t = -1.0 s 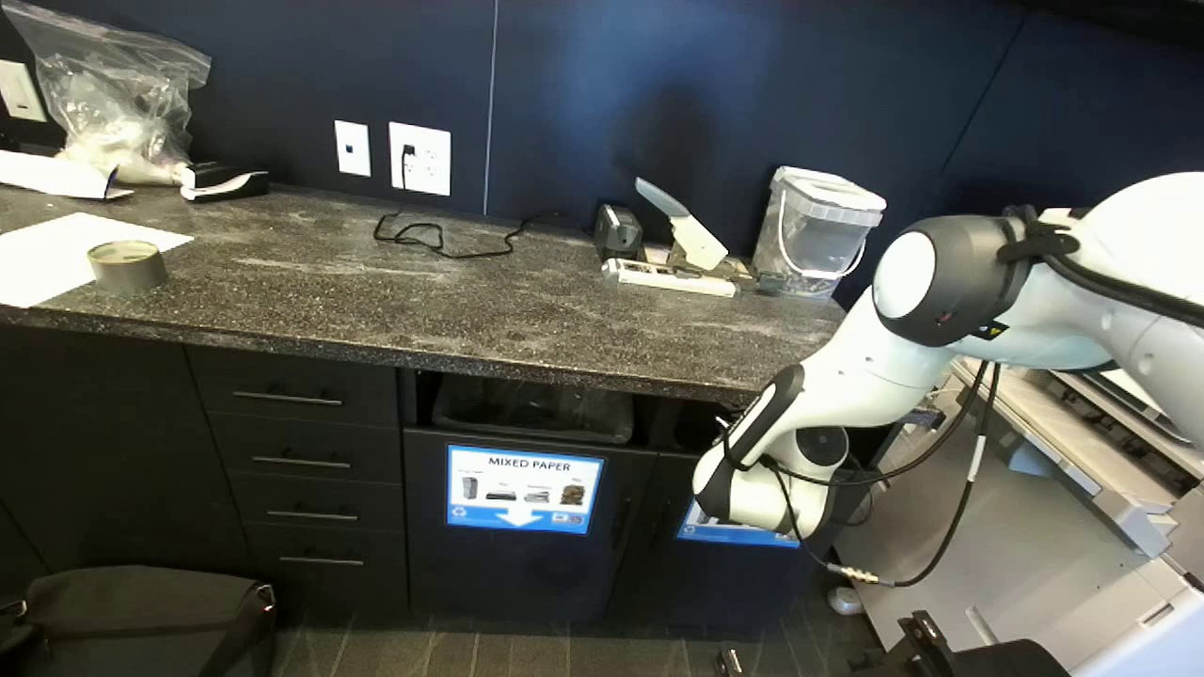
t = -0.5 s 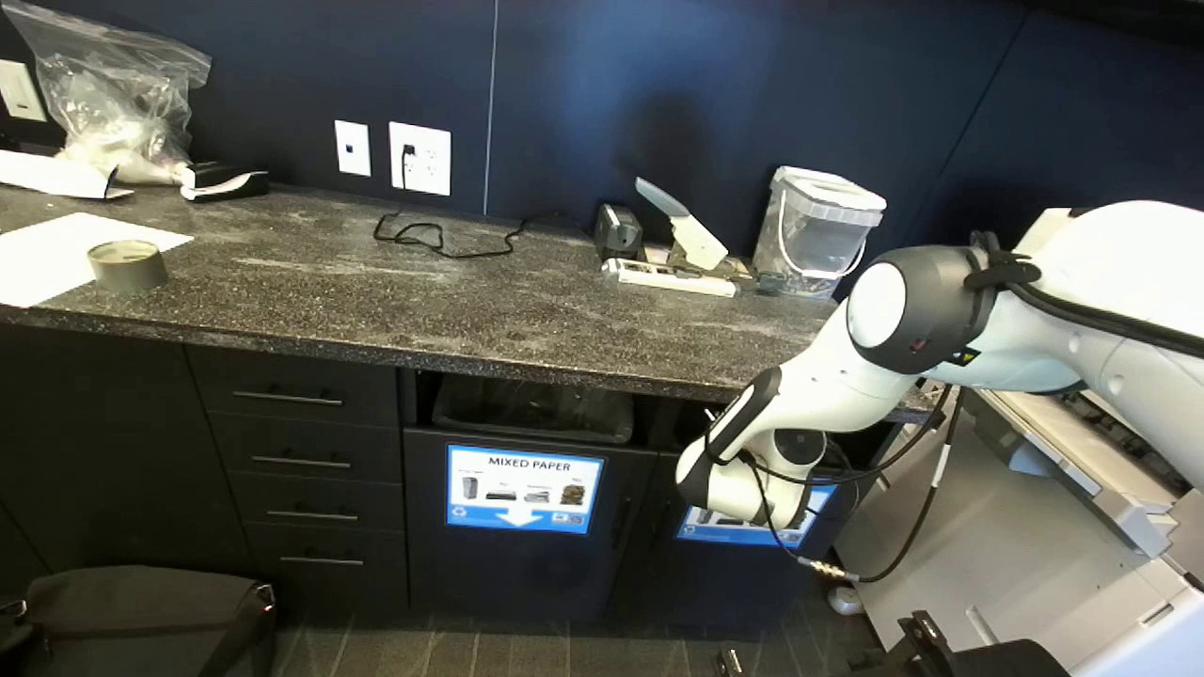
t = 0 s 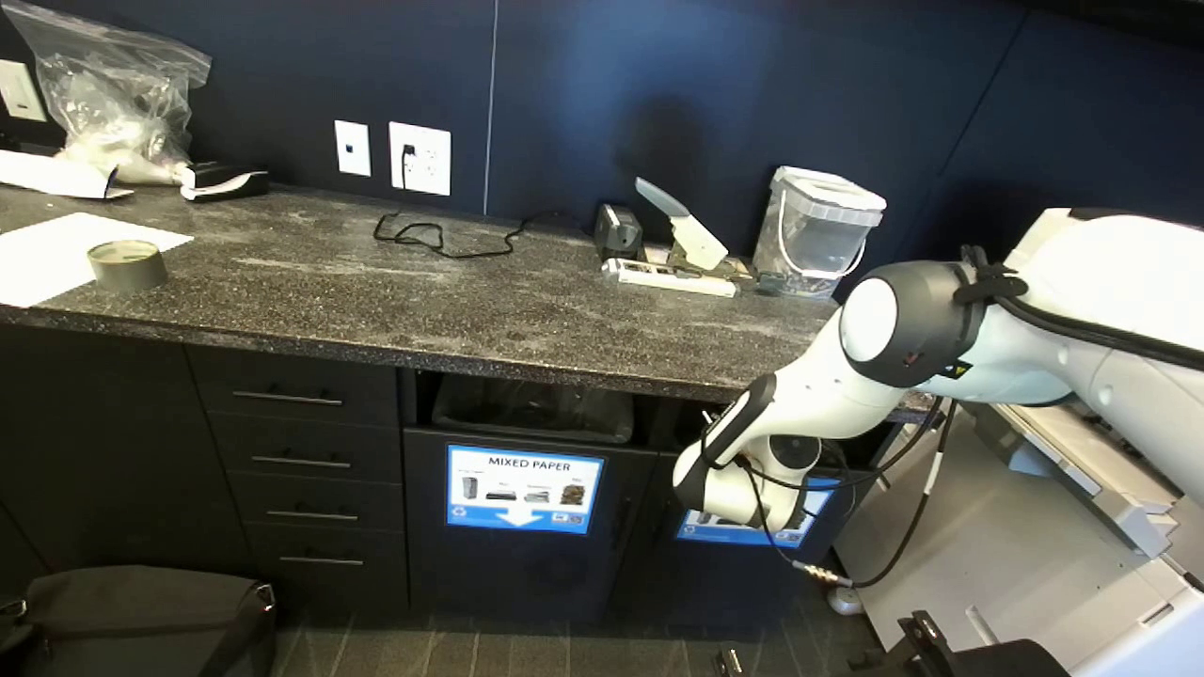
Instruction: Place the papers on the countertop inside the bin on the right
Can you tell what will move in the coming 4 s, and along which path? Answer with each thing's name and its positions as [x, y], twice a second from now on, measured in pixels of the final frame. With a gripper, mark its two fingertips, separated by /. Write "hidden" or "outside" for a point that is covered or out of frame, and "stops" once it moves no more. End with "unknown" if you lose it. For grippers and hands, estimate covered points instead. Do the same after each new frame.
gripper: [738, 429]/[719, 420] [745, 433]/[707, 419] [738, 426]/[698, 420] [734, 434]/[694, 437] [788, 438]/[749, 450] [841, 410]/[802, 424] [909, 359]/[861, 366] [968, 289]/[905, 289] [972, 287]/[901, 284]

